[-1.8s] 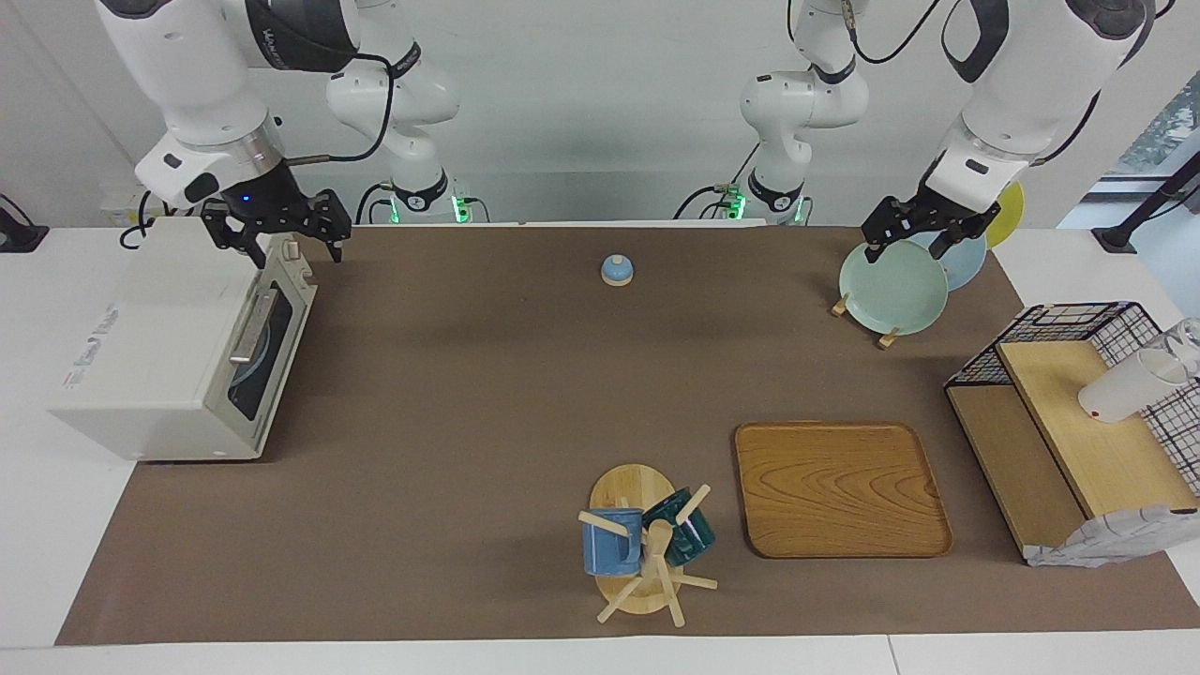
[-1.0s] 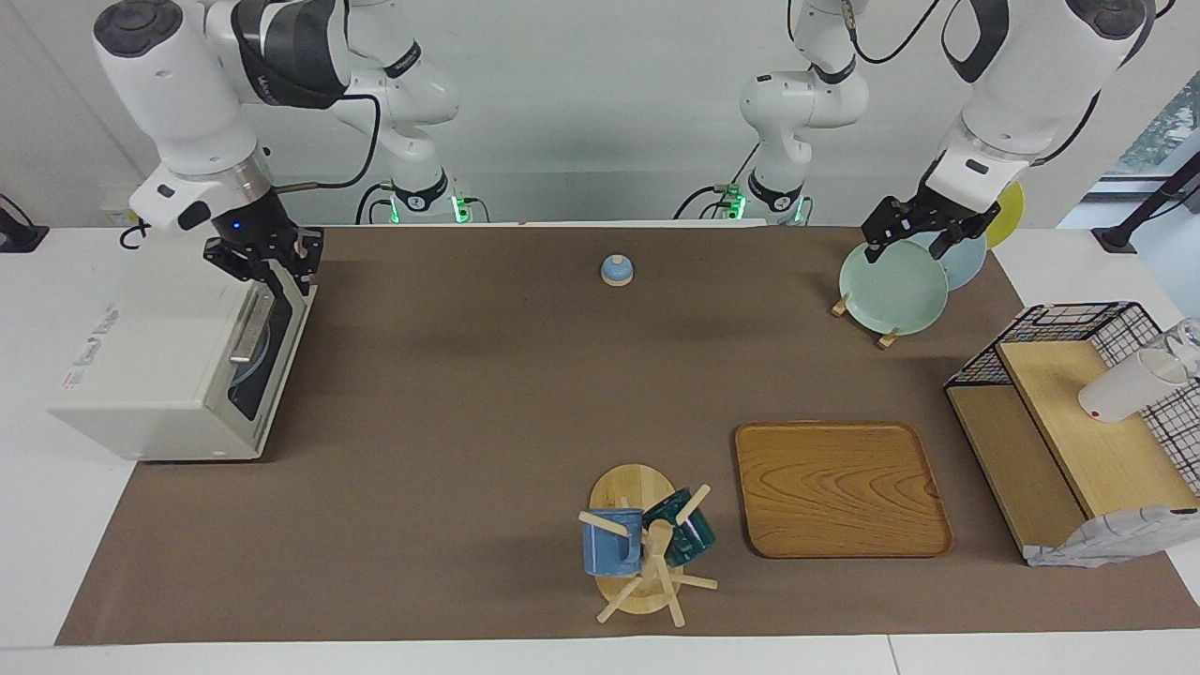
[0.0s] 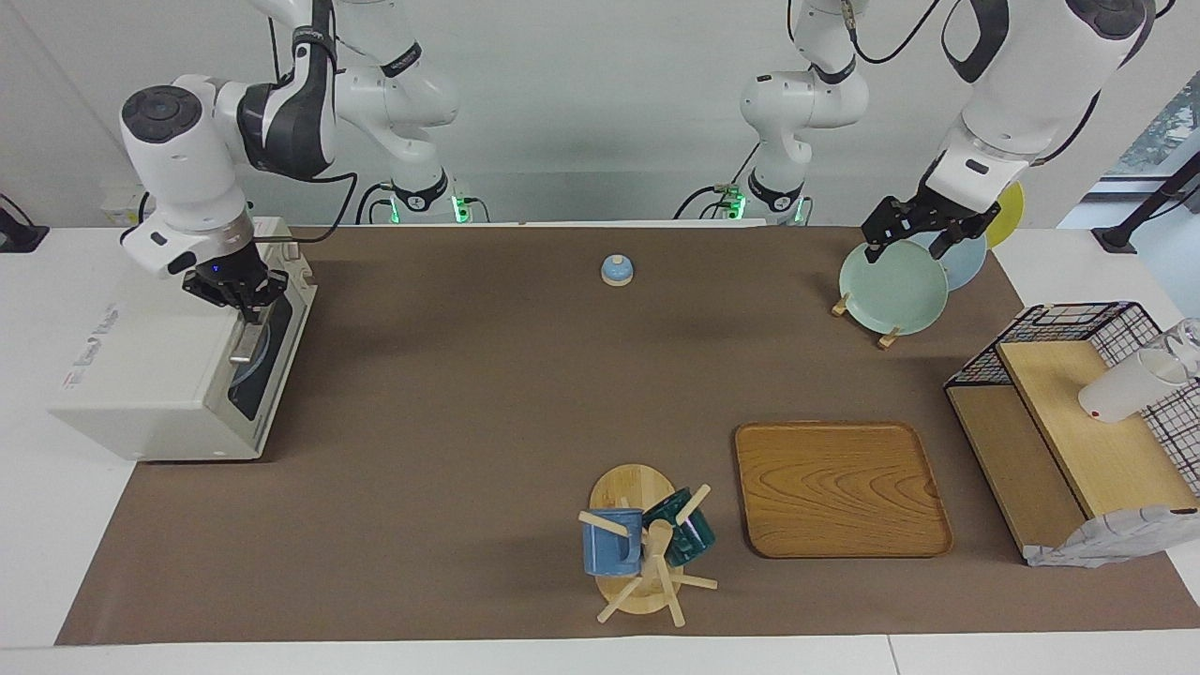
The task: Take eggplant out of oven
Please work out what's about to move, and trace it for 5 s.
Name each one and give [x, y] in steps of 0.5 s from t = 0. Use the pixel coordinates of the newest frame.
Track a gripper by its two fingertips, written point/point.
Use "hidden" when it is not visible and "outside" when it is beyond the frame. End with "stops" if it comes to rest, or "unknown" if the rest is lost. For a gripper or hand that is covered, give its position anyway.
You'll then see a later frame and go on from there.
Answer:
toaster oven door: [264, 356] [264, 356] [285, 364] [311, 374] [322, 380] stops
robot's right gripper: [251, 318]/[251, 318] [255, 322]/[255, 322] [309, 336]/[310, 336] [365, 384]/[366, 384] [378, 401]/[378, 401] [348, 375]/[368, 376] [315, 360]/[337, 361] [313, 361]/[335, 361] [311, 360]/[333, 361] [313, 358]/[325, 358] [319, 355]/[321, 355]

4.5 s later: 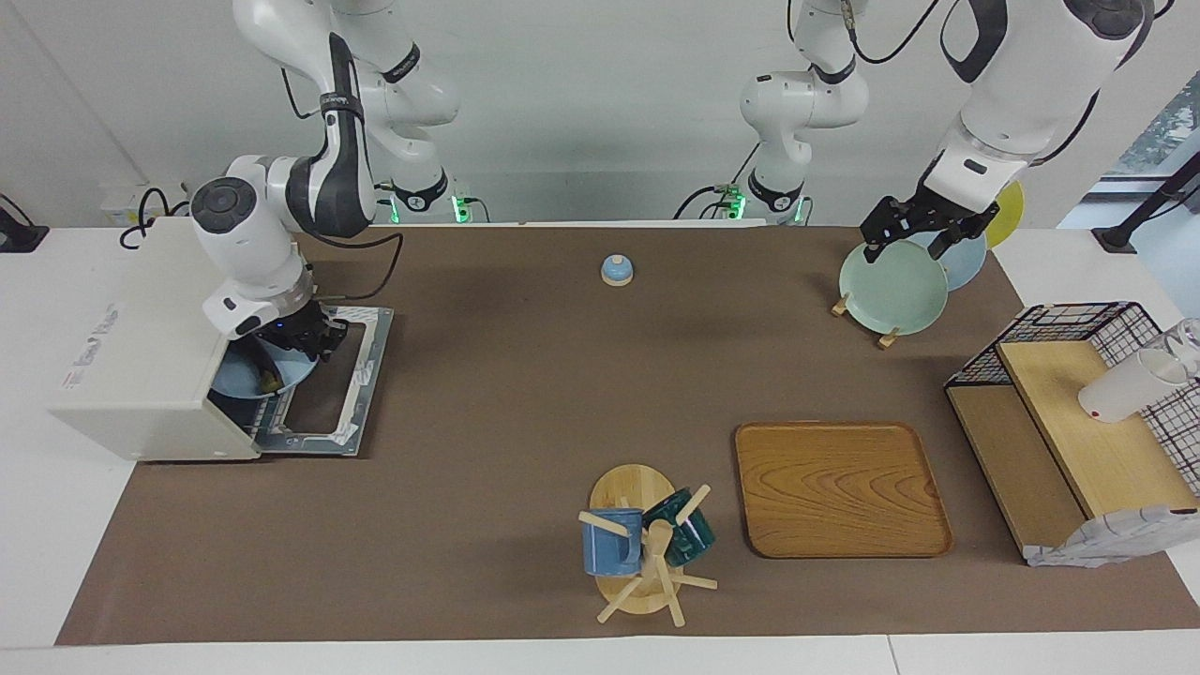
light blue plate: [261, 354] [264, 361] [292, 360] [398, 333] [510, 321] [584, 348] [615, 363] [626, 369] stops
dark purple eggplant: [244, 356] [252, 361] [279, 360] [385, 336] [500, 324] [575, 350] [609, 364] [622, 370] stops
robot's left gripper: [876, 257]/[935, 252] [875, 257]/[935, 252] [875, 257]/[935, 252] [877, 257]/[937, 252] [878, 257]/[937, 252] [881, 260]/[940, 255] [881, 261]/[941, 256] [882, 262]/[942, 257] [861, 269]/[914, 254] [754, 306]/[789, 274] [661, 362]/[676, 321]
robot's right gripper: [313, 358]/[325, 358] [319, 355]/[321, 355] [345, 344]/[347, 344] [449, 323]/[450, 323] [571, 312]/[573, 312] [641, 345]/[643, 346] [673, 350]/[674, 349] [670, 348]/[689, 347] [563, 345]/[568, 345] [450, 375]/[450, 375] [406, 381]/[406, 381]

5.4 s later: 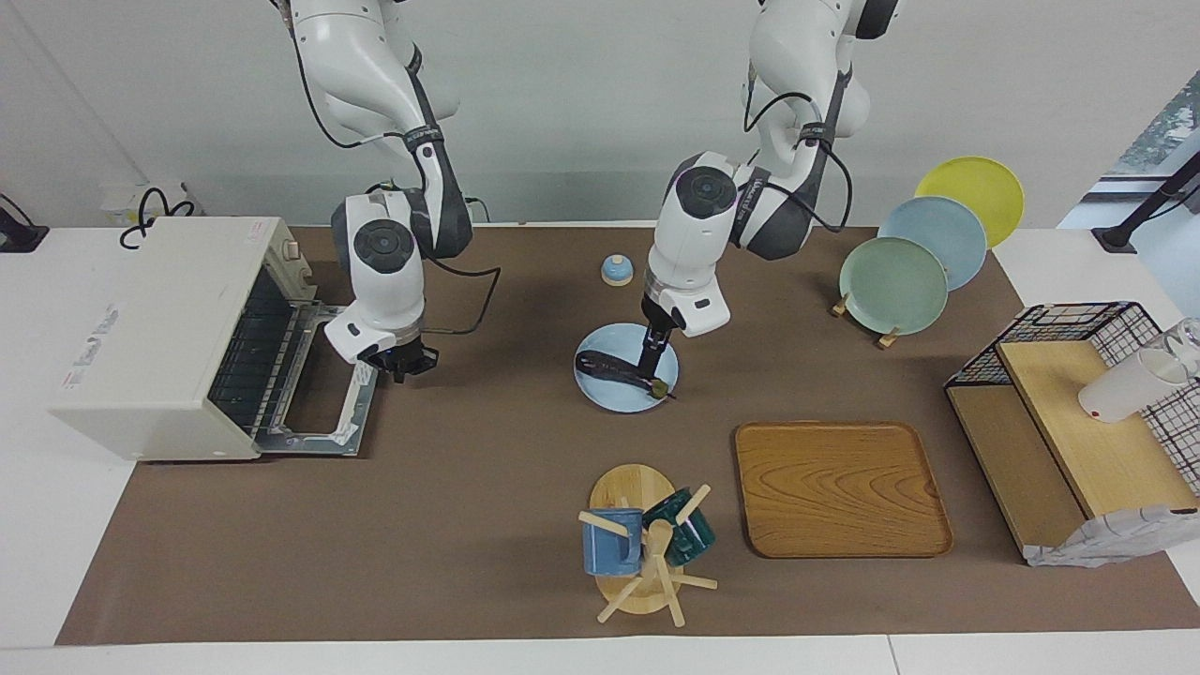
toaster oven door: [324, 381] [324, 381] [324, 381] [320, 378] [303, 371] [275, 360] [266, 356] stops
dark purple eggplant: [621, 371] [621, 371] [621, 371] [623, 374] [677, 383] [798, 399] [836, 416] [834, 482] [834, 495] stops
robot's left gripper: [632, 387]/[642, 345] [616, 393]/[623, 351] [614, 393]/[619, 356] [617, 385]/[620, 371] [666, 382]/[672, 368] [797, 401]/[810, 391] [831, 444]/[846, 439] [840, 486]/[856, 482] [831, 486]/[870, 478] [872, 413]/[928, 402] [890, 299]/[949, 289]
robot's right gripper: [394, 382]/[395, 382] [383, 381]/[385, 381] [379, 380]/[382, 380] [376, 376]/[379, 376] [321, 345]/[324, 345] [274, 334]/[279, 334] [255, 317]/[262, 317] [297, 266]/[309, 265] [286, 264]/[343, 257] [269, 259]/[340, 251] [269, 259]/[340, 253]

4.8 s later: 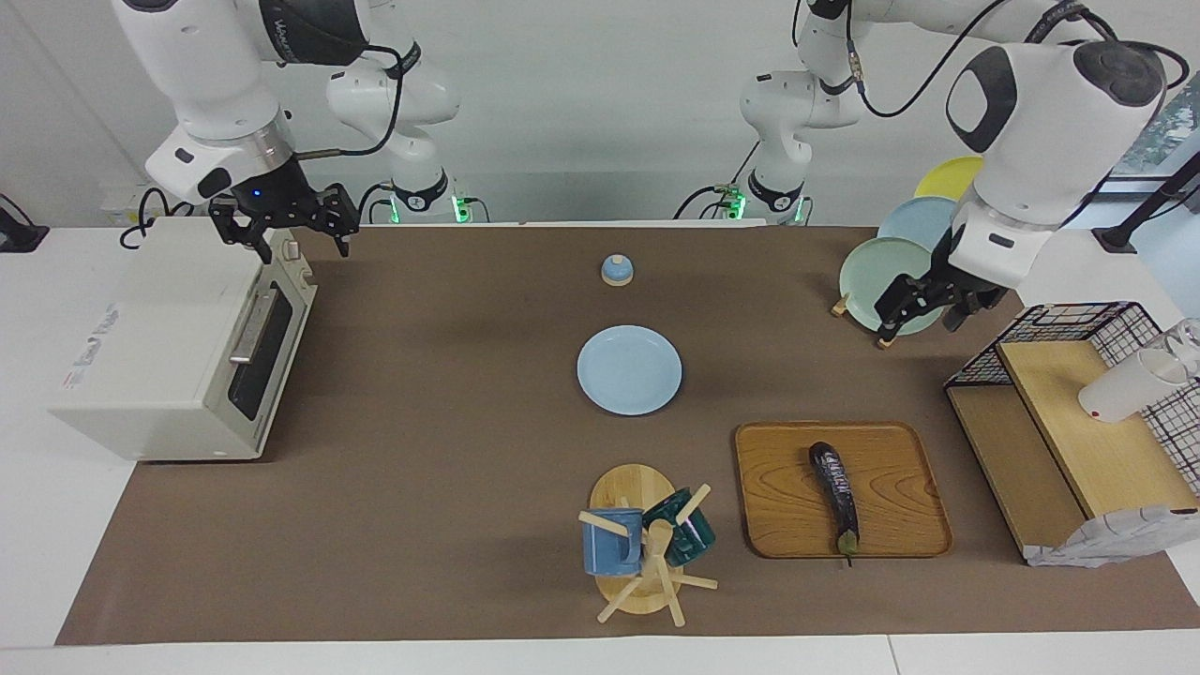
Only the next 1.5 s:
robot's left gripper: [892, 338]/[952, 327] [873, 265]/[930, 255] [878, 248]/[935, 237] [875, 241]/[933, 231]

